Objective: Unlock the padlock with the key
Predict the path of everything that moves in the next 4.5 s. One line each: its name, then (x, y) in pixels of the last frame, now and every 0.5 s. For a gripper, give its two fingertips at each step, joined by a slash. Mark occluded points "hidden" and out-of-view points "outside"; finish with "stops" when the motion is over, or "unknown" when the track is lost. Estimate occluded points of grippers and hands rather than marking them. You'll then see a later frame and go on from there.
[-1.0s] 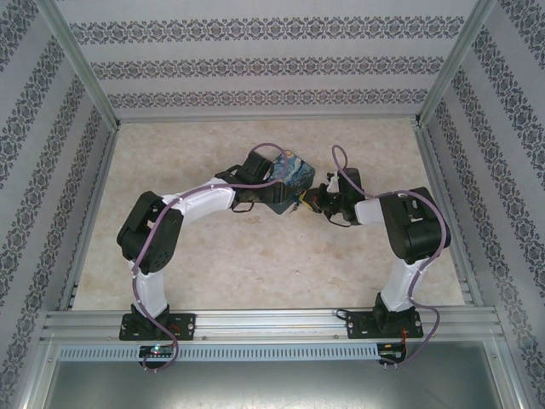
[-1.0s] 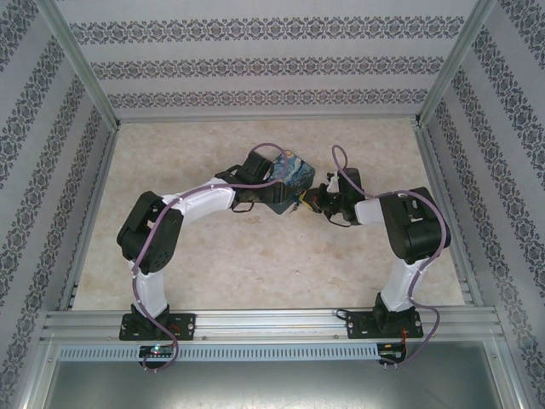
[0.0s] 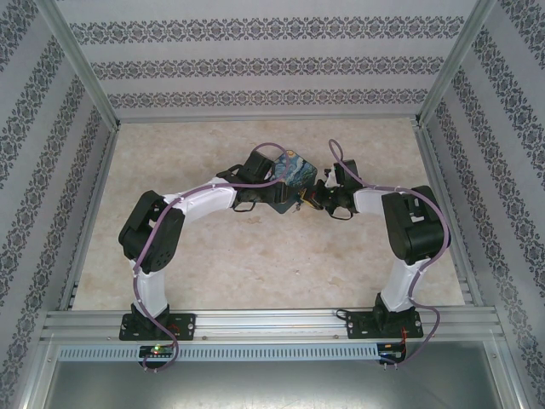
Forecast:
small blue padlock: (300, 201) (309, 188) (313, 199) (279, 229) (272, 241) (274, 247) stops
small silver key: (296, 210) (307, 196) (311, 208) (277, 240) (268, 253) (268, 258) stops
robot's left gripper: (259, 193)/(280, 195) (261, 192)/(281, 194) (259, 192)/(282, 194) (254, 199)/(281, 202) (247, 199)/(275, 201) (231, 184)/(259, 182) (177, 173)/(209, 171) (143, 184)/(175, 181) (161, 200)/(190, 200) (162, 194)/(191, 194)
robot's right gripper: (303, 198)/(304, 198) (310, 189)/(310, 190) (319, 195)/(319, 195) (283, 230)/(284, 231) (267, 246)/(268, 247) (291, 218)/(307, 230) (359, 172)/(385, 187) (372, 191)/(402, 200) (360, 187)/(389, 191) (353, 185)/(382, 187)

